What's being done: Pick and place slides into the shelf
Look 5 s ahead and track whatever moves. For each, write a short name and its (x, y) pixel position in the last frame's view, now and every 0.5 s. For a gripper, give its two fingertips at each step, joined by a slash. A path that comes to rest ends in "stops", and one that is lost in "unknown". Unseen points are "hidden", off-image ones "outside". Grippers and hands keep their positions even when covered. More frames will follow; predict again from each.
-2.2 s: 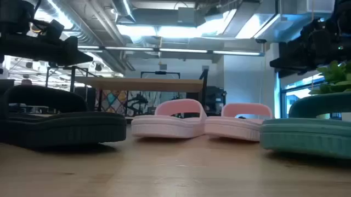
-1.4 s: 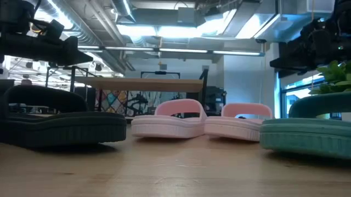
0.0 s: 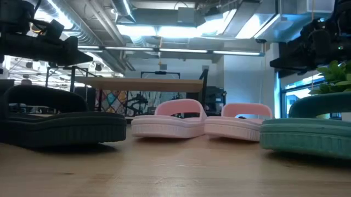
robot's left gripper: (93, 60)/(93, 60) (93, 60)/(93, 60) (93, 60)/(93, 60) (93, 60)/(93, 60) (94, 59)/(94, 59) (98, 54)/(99, 53) (93, 58)/(96, 55) outside outside outside outside
robot's right gripper: (271, 72)/(271, 72) (271, 68)/(271, 69) (271, 68)/(271, 69) (271, 68)/(271, 69) (270, 67)/(271, 71) (270, 67)/(271, 71) (270, 67)/(271, 71) (270, 67)/(271, 71) (270, 70)/(273, 74) (271, 72)/(274, 76) (271, 76)/(274, 80)

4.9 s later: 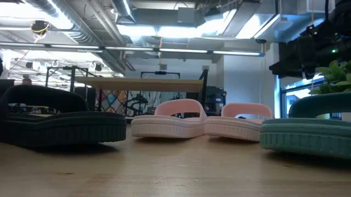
black slide sandal: hidden hidden hidden hidden hidden hidden hidden hidden (34, 43) (89, 30) (116, 35)
black slide sandal: (58, 119) (58, 119) (58, 119) (58, 119) (58, 119) (58, 119) (58, 119) (58, 119) (78, 120) (91, 120) (91, 120)
robot's left gripper: outside (73, 15)/(70, 1) outside outside outside outside outside outside outside (110, 19)/(110, 19) (116, 34)/(116, 34)

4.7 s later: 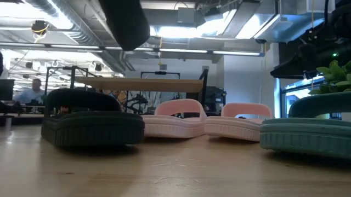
black slide sandal: (125, 21) (110, 44) (107, 56) (103, 68) (103, 69) (103, 67) (102, 67) (98, 70) stops
robot's left gripper: (120, 22)/(120, 22) (113, 42)/(113, 42) (113, 56)/(113, 56) (111, 69)/(111, 69) (108, 68)/(108, 68) (107, 62)/(107, 62) (108, 64)/(108, 64) (104, 71)/(104, 71) (105, 70)/(104, 73) (105, 65)/(103, 70) (104, 55)/(102, 59)

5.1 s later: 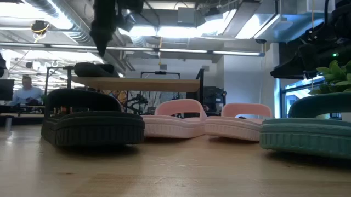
black slide sandal: (91, 120) (91, 120) (91, 120) (91, 120) (91, 120) (92, 120) (94, 121) (99, 125) (104, 130) (111, 130) (130, 102)
robot's left gripper: (103, 52)/(102, 55) (114, 22)/(117, 14) (100, 41)/(107, 30) (83, 86)/(91, 78) (73, 107)/(83, 100) (72, 116)/(83, 107) (74, 112)/(85, 102) (77, 104)/(88, 90) (78, 91)/(84, 81) (73, 83)/(74, 83) (109, 25)/(109, 25)

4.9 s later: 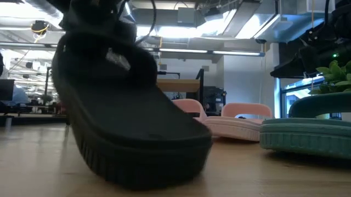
black slide sandal: (126, 117) (148, 45) (162, 7) (163, 18) (155, 42) (163, 65) (180, 66) (166, 66) (156, 69) stops
robot's left gripper: (99, 42)/(99, 42) outside outside (145, 15)/(145, 15) (142, 10)/(142, 10) (145, 25)/(145, 25) (147, 26)/(147, 26) (147, 26)/(147, 26) (152, 13)/(152, 13) (166, 3)/(166, 3) outside

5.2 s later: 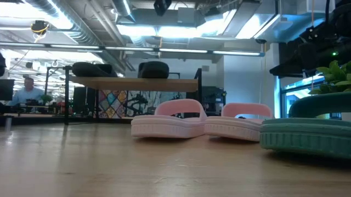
black slide sandal: (154, 70) (154, 70) (154, 70) (154, 70) (154, 70) (154, 70) (147, 66) (138, 61) (129, 56) (129, 63) (122, 69)
robot's left gripper: outside (187, 3)/outside (155, 44)/(159, 46) (148, 61)/(150, 66) (149, 67)/(150, 71) (148, 66)/(150, 70) (145, 65)/(145, 65) (139, 59)/(139, 59) (132, 53)/(132, 53) (132, 60)/(132, 60) (127, 66)/(127, 66)

